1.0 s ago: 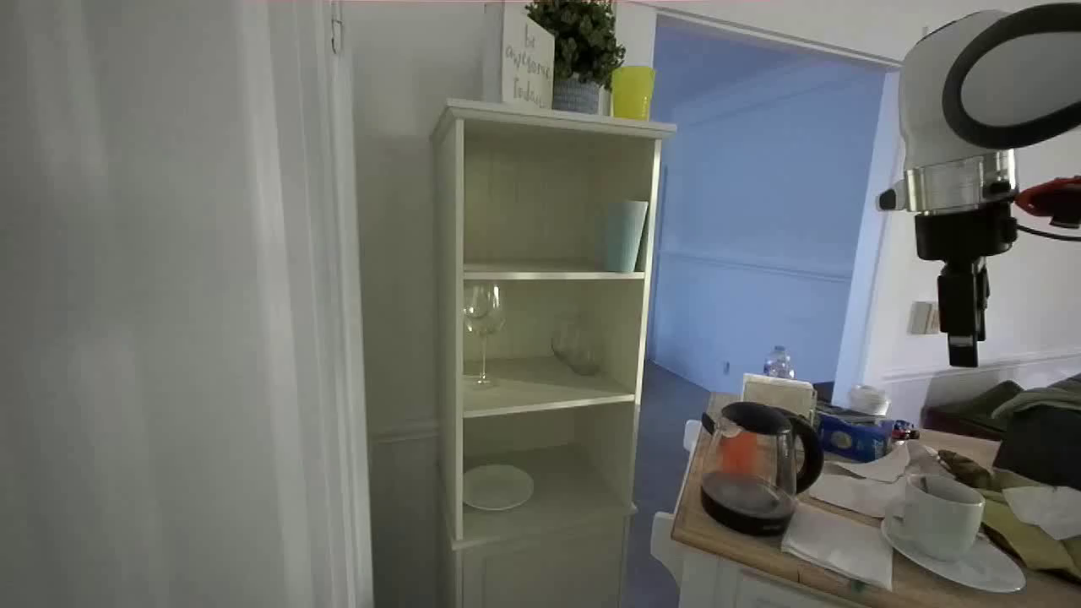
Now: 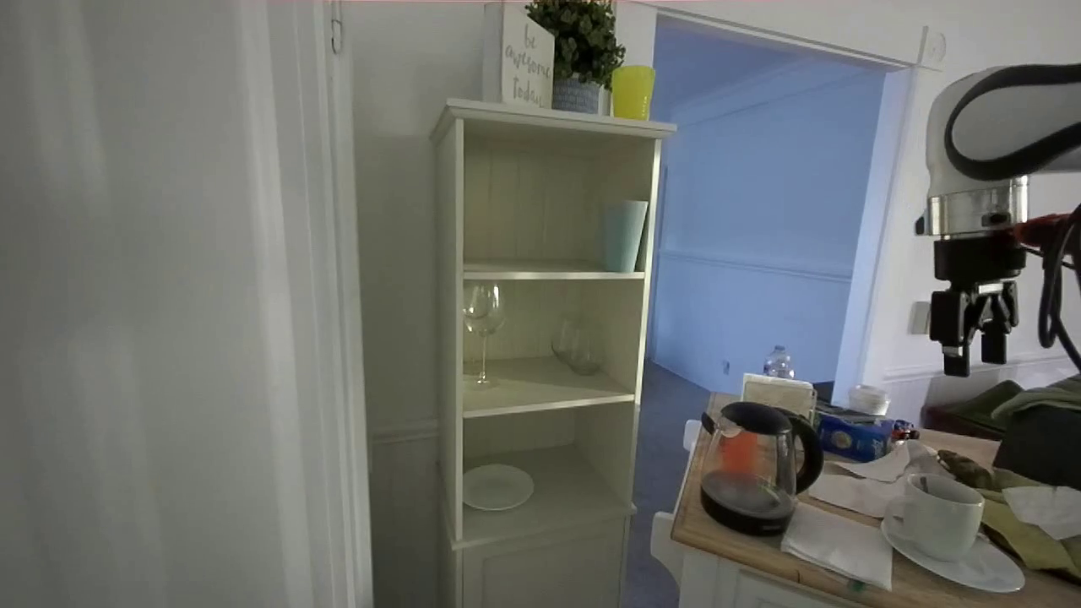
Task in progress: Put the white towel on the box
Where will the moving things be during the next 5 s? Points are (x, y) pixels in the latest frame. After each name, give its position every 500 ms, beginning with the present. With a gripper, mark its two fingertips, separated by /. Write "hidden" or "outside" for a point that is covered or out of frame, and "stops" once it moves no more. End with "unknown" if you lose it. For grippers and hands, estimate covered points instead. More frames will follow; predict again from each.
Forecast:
gripper: (993, 364)/(958, 375) (994, 392)/(939, 388) (987, 411)/(922, 403) (1004, 444)/(935, 431) (1003, 450)/(935, 436) (1003, 450)/(935, 436) (999, 457)/(933, 443) (972, 466)/(912, 447) (944, 478)/(890, 456) (921, 480)/(881, 462) (909, 474)/(895, 468)

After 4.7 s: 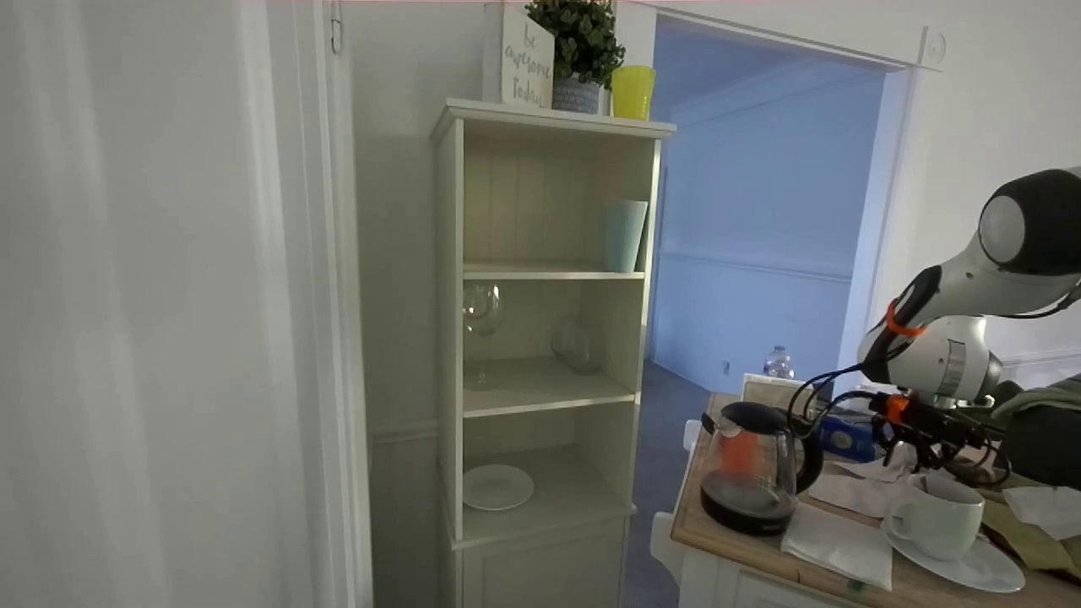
white towel: (877, 478) (877, 476) (890, 456) (904, 434) (883, 380) (873, 355) (872, 351) (873, 352) (872, 373) (862, 392) (857, 398)
gripper: (914, 478)/(887, 465) (906, 470)/(903, 468) (925, 451)/(921, 449) (921, 397)/(918, 395) (897, 332)/(895, 330) (876, 323)/(874, 321) (877, 314)/(875, 312) (872, 322)/(872, 320) (871, 345)/(870, 343) (853, 363)/(852, 361) (852, 381)/(851, 379)

